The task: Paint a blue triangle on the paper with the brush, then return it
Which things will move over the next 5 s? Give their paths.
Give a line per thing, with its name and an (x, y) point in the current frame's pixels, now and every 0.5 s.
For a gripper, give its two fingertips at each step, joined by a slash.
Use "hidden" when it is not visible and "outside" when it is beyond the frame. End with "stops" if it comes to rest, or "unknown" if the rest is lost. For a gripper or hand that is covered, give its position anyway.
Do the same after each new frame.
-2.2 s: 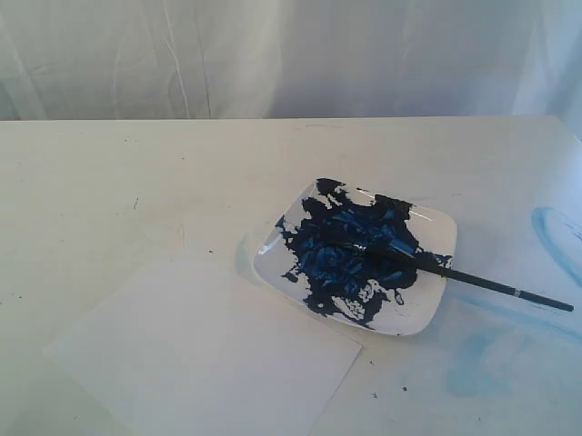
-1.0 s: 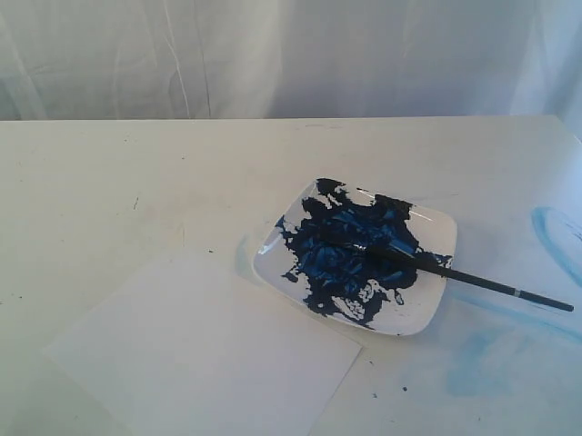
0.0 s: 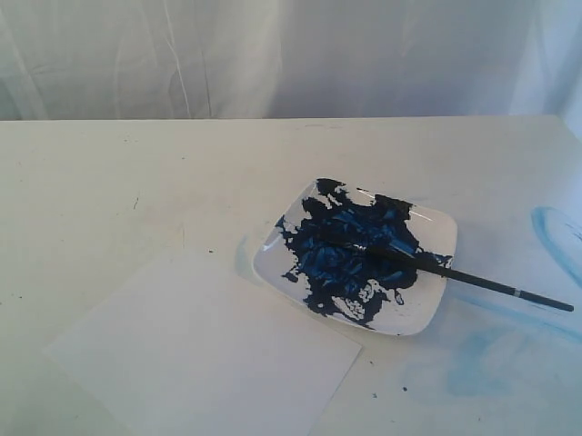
robot's left gripper: outside outside outside outside outside outside (64, 328)/(66, 329) (76, 327)/(79, 328) (81, 321)/(83, 322) stops
robot's right gripper: outside outside (573, 302)/(573, 302) (555, 300)/(555, 300) (566, 276)/(566, 276) (578, 209)/(578, 209) (499, 270)/(499, 270) (443, 296)/(443, 296) (459, 294)/(459, 294) (477, 259)/(493, 290) (487, 252)/(491, 289)

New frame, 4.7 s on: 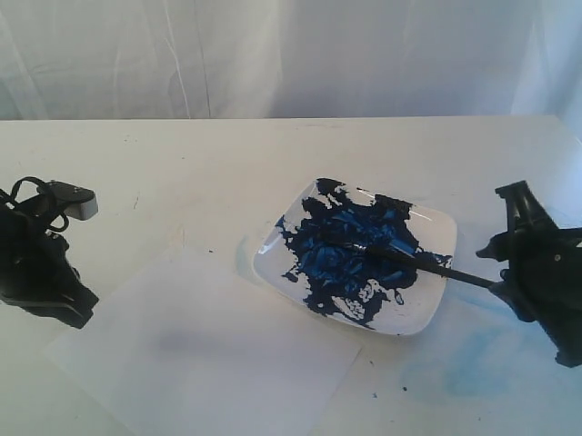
black paintbrush: (446, 272) (446, 272) (446, 272) (446, 272) (446, 272) (436, 269) (446, 159) (455, 49) (445, 82) (429, 104) (420, 109)
robot's right gripper: (480, 253)/(495, 287) (487, 263)/(488, 299) (493, 266)/(492, 301) (478, 270)/(477, 303) (480, 268)/(479, 301) (480, 274)/(479, 284) (549, 112)/(547, 124) outside (472, 59)/(483, 59) (425, 82)/(435, 82) (418, 83)/(428, 82)

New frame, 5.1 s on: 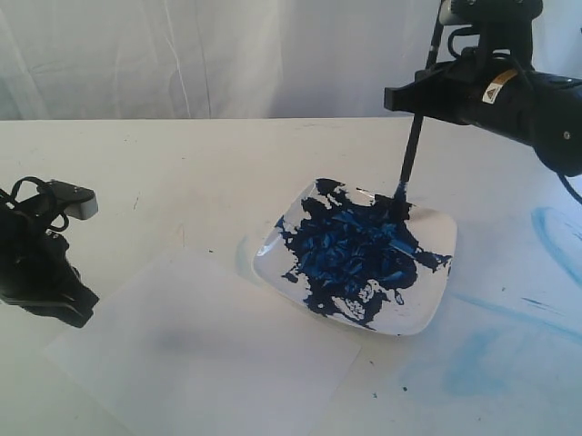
black paintbrush: (420, 108) (417, 104) (398, 96) (397, 117) (395, 137) (383, 154) (359, 163) (354, 158) (337, 148) (284, 112) (201, 151)
robot's right gripper: (418, 81)/(428, 80) (415, 76)/(425, 74) (399, 68)/(409, 67) (402, 97)/(411, 96) (426, 115)/(436, 114) (372, 119)/(382, 118) (355, 138)/(365, 137) (349, 131)/(360, 131) (341, 115)/(352, 114) (264, 73)/(276, 72) (194, 116)/(207, 113)

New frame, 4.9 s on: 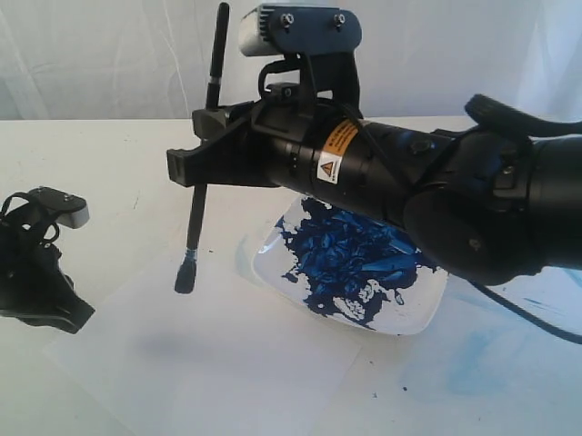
black paintbrush: (204, 148) (192, 162) (171, 178) (172, 203) (185, 204) (200, 200) (215, 195) (220, 192) (216, 114) (173, 160) (164, 183)
robot's left gripper: (78, 326)/(81, 327) (82, 352)/(85, 353) (80, 356)/(82, 357) stops
robot's right gripper: (198, 123)/(211, 120) (188, 129)/(201, 127) (168, 151)/(180, 147) (159, 181)/(171, 176) (169, 192)/(180, 186) (194, 184)/(205, 178) (205, 182)/(215, 176) (208, 178)/(218, 172) (204, 107)/(216, 101) (156, 160)/(168, 154) (140, 174)/(152, 167)

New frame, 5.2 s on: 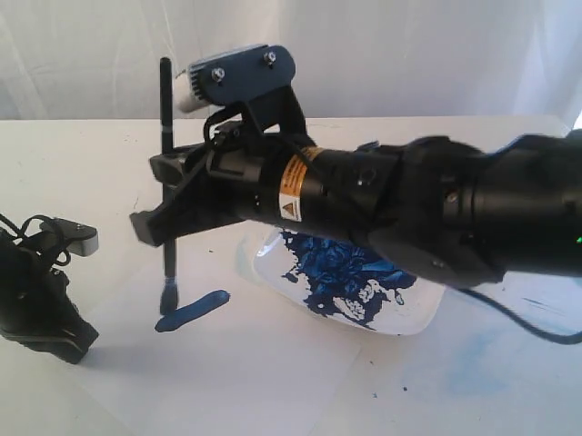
black paintbrush: (168, 186) (178, 158) (187, 130) (189, 121) (163, 189) (172, 199) (182, 207) (189, 214) (196, 220) (203, 226) (207, 222)
robot's right gripper: (156, 166)/(168, 160) (187, 92)/(200, 89) (193, 10)/(204, 12) (176, 82)/(185, 78) (153, 163)/(162, 157) (163, 177)/(171, 172) (173, 181)/(181, 176) (176, 189)/(185, 184) (186, 191)/(194, 186) (196, 203)/(204, 197) (201, 198)/(210, 193)

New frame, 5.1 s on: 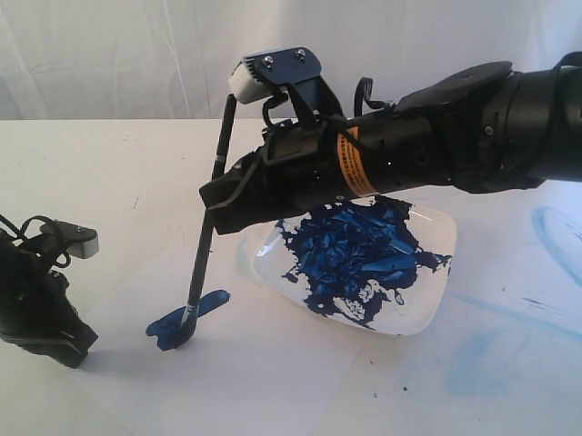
black paintbrush: (208, 222) (213, 218) (271, 104) (227, 140) (210, 180) (206, 209) (202, 238) (216, 253) (248, 224) (279, 195) (305, 173)
robot's right gripper: (201, 198)/(210, 192) (206, 193)/(215, 189) (251, 96)/(263, 96) (237, 132)/(252, 133) (252, 186)/(266, 188) (191, 190)/(205, 192) (199, 210)/(213, 212) (225, 225)/(239, 227) (270, 229)/(284, 231) (320, 227)/(335, 231) (280, 147)/(295, 150)

